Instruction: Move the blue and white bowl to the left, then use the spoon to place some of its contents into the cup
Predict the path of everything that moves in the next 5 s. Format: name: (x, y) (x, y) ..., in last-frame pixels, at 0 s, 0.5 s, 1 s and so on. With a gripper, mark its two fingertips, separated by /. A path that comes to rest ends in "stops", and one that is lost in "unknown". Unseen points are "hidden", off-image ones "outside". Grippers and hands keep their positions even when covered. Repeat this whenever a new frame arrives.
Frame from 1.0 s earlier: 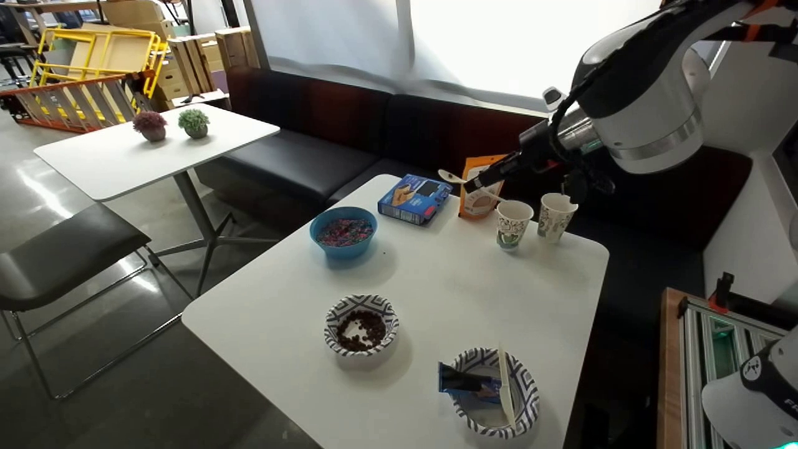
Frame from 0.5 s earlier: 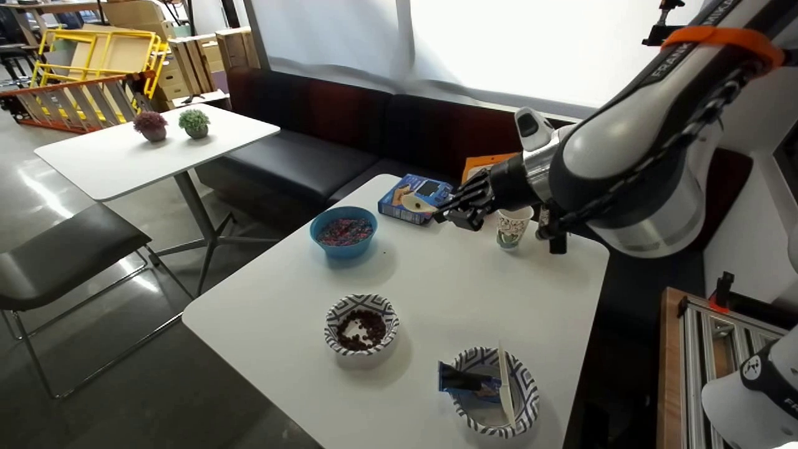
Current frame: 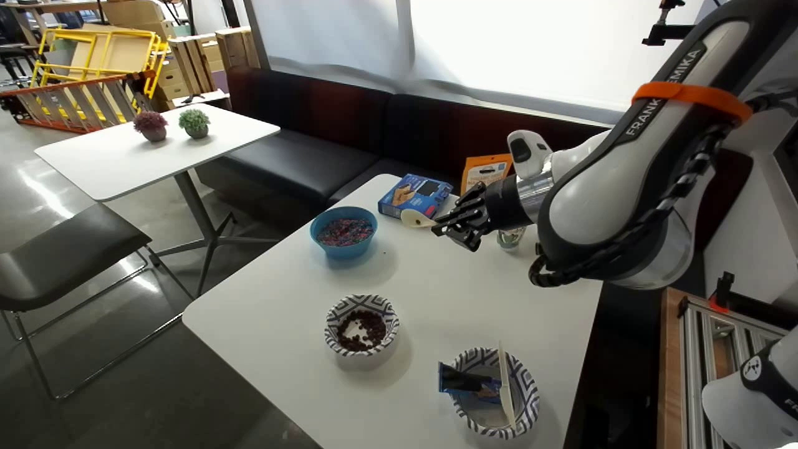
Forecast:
cream plastic spoon: (436, 224) (449, 239) (458, 269) (453, 282) (449, 294) (445, 307) (449, 322) (452, 312) (448, 310) (443, 308) (438, 309)
gripper: (436, 227)/(434, 233) (452, 241)/(450, 246) (461, 271)/(461, 277) (453, 287)/(453, 292) (451, 300)/(453, 306) (446, 305)/(449, 310) (452, 320)/(456, 325) (454, 308)/(459, 312) (451, 302)/(457, 305) (444, 301)/(450, 303) (429, 301)/(443, 302)

